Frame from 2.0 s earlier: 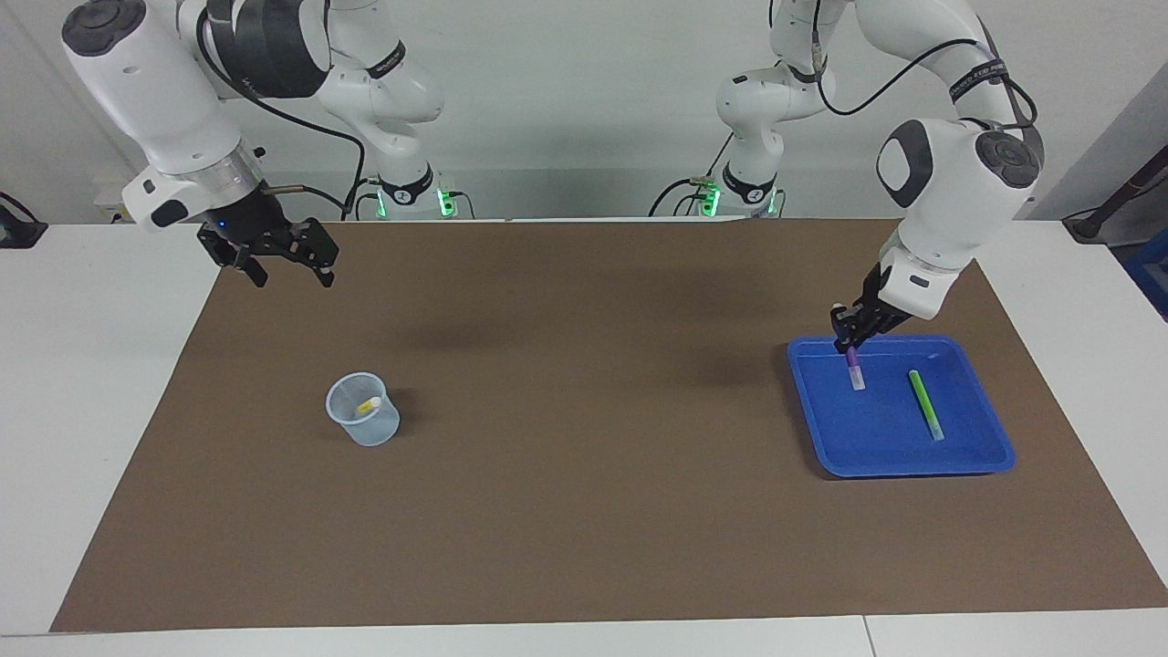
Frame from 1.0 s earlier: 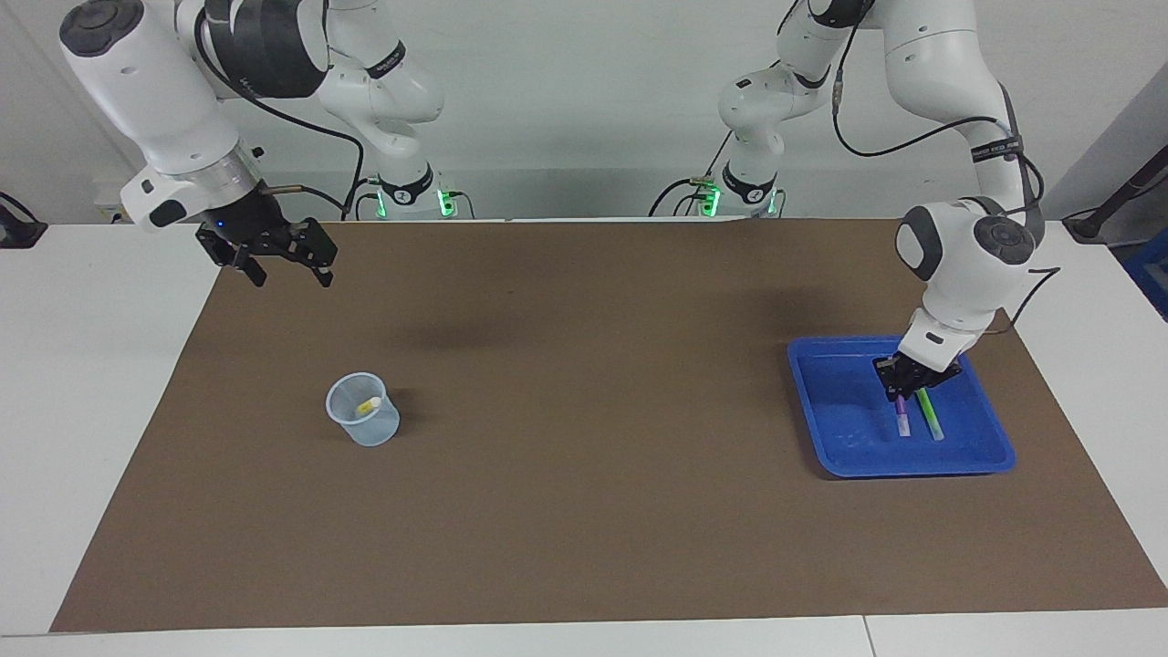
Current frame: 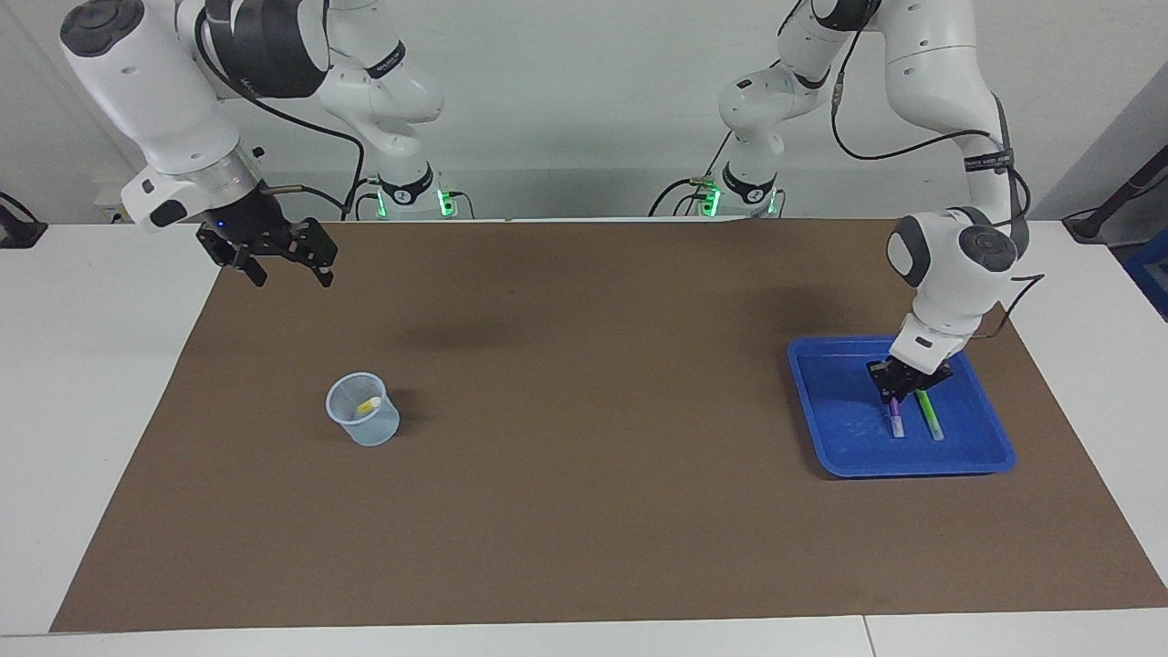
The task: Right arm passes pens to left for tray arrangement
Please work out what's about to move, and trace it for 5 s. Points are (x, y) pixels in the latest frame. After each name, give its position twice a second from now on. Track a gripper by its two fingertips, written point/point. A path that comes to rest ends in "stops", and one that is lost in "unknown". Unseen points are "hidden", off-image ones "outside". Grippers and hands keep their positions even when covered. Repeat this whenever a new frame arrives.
robot's left gripper: (879, 401)/(900, 400) (876, 400)/(907, 399) (882, 393)/(918, 390) (810, 390)/(844, 378) (754, 381)/(780, 356) (695, 370)/(716, 335) (643, 359)/(660, 323) (603, 348)/(617, 312) (585, 342)/(596, 307) (569, 336)/(580, 301) (570, 337)/(581, 302)
robot's right gripper: (266, 281)/(327, 282) (269, 280)/(330, 280) (266, 291)/(329, 287) (284, 338)/(349, 331) (333, 396)/(393, 384) (350, 403)/(384, 396) (358, 405)/(386, 399) (361, 405)/(386, 400) (362, 405)/(379, 402) (357, 409)/(375, 405) (355, 413)/(375, 409)

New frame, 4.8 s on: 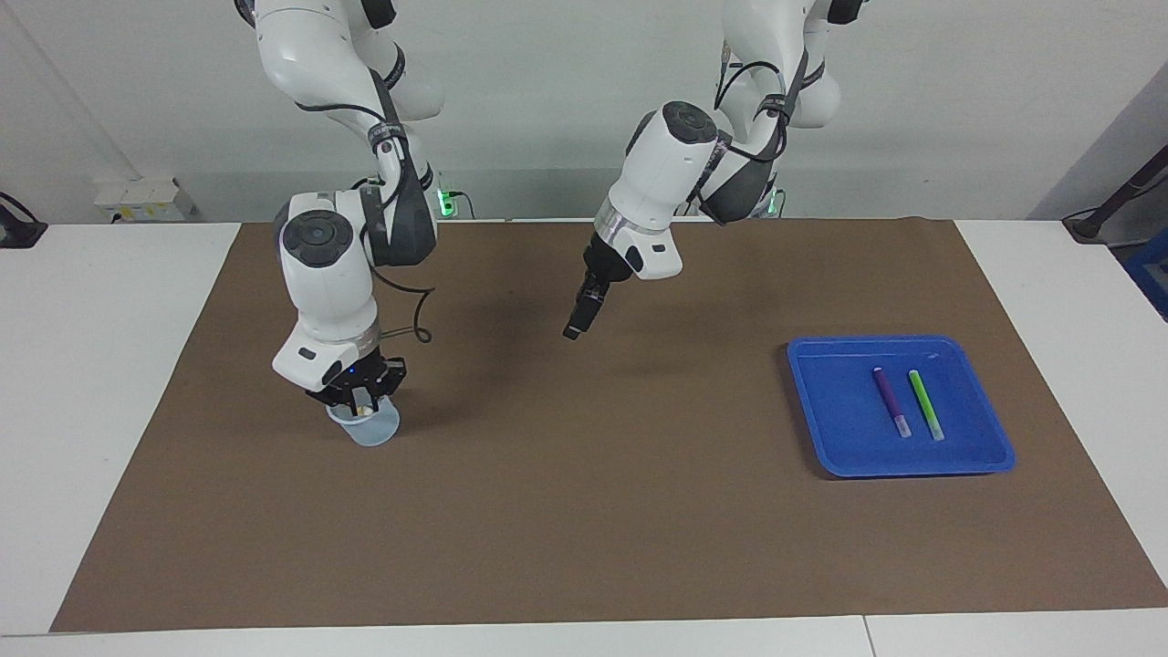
yellow pen: (365, 409) (365, 409) (365, 409) (365, 409) (359, 399) (338, 346) (414, 343) (510, 347) (542, 349) stops
robot's left gripper: (570, 336)/(581, 302) (571, 337)/(582, 302) (569, 338)/(580, 303) (569, 339)/(578, 305) (570, 343)/(578, 308) (565, 342)/(570, 308) (563, 342)/(564, 307) (553, 336)/(548, 299) (555, 345)/(539, 306) (573, 358)/(544, 319) (559, 374)/(532, 336)
robot's right gripper: (356, 411)/(375, 408) (354, 415)/(374, 411) (357, 415)/(372, 412) (359, 415)/(370, 412) (335, 397)/(347, 395) (317, 338)/(330, 337) (383, 337)/(393, 337) (492, 344)/(500, 346) (511, 345)/(519, 348) stops

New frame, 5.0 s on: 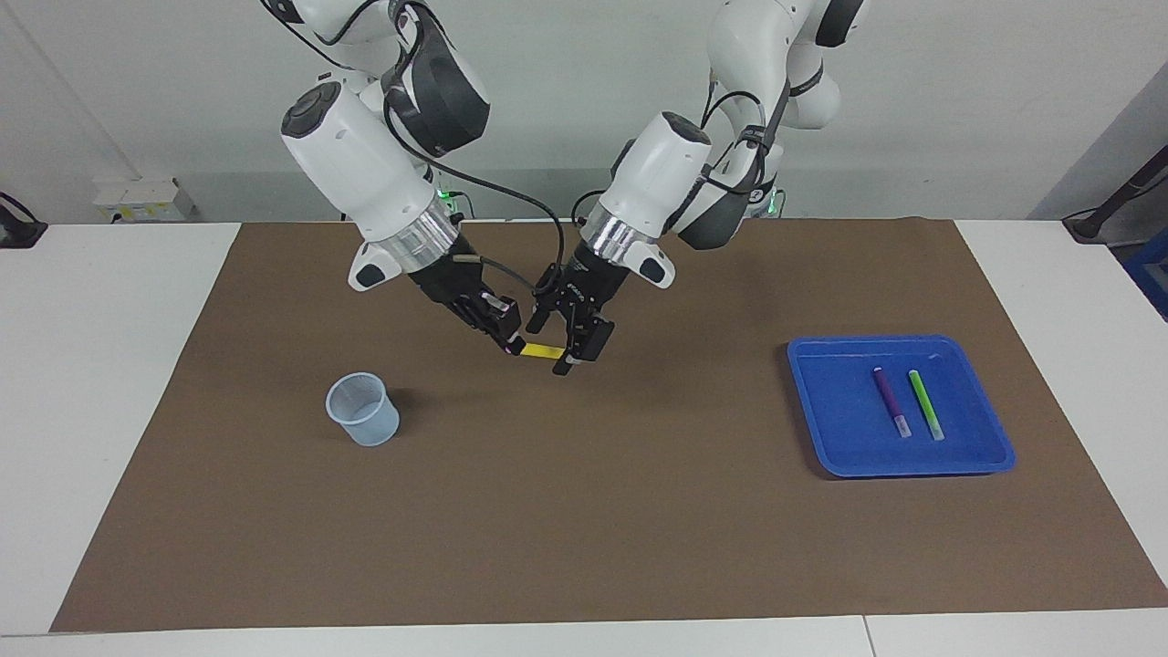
yellow pen: (546, 350) (546, 352) (546, 356) (546, 360) (551, 363) (569, 372) (615, 382) (727, 396) (763, 392) (802, 392) (853, 401)
robot's left gripper: (559, 373)/(532, 335) (550, 378)/(531, 351) (549, 378)/(534, 355) (543, 372)/(538, 365) (546, 374)/(541, 366) (571, 385)/(567, 377) (647, 403)/(645, 395) (722, 404)/(724, 397) (780, 398)/(787, 394) (838, 397)/(848, 396) (851, 400)/(861, 400)
robot's right gripper: (511, 347)/(519, 350) (511, 347)/(518, 350) (510, 348)/(517, 350) (512, 350)/(519, 352) (506, 349)/(520, 354) (436, 350)/(478, 361) (291, 331)/(349, 336) (255, 311)/(315, 314) (273, 309)/(334, 310) stops

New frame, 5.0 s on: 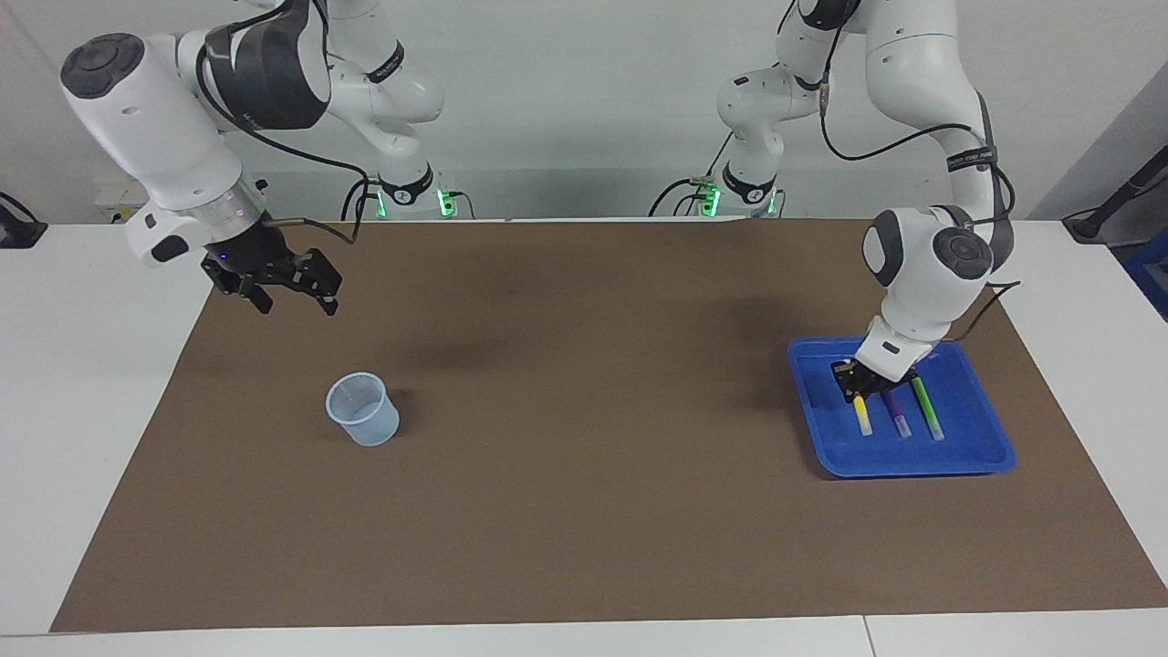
robot's left gripper: (850, 400)/(860, 400) (842, 402)/(851, 402) (840, 401)/(854, 401) (826, 399)/(875, 397) (846, 386)/(899, 384) (849, 328)/(909, 327) (864, 278)/(929, 275) (848, 267)/(914, 265) (850, 250)/(915, 248) (837, 244)/(899, 240) (828, 247)/(889, 244)

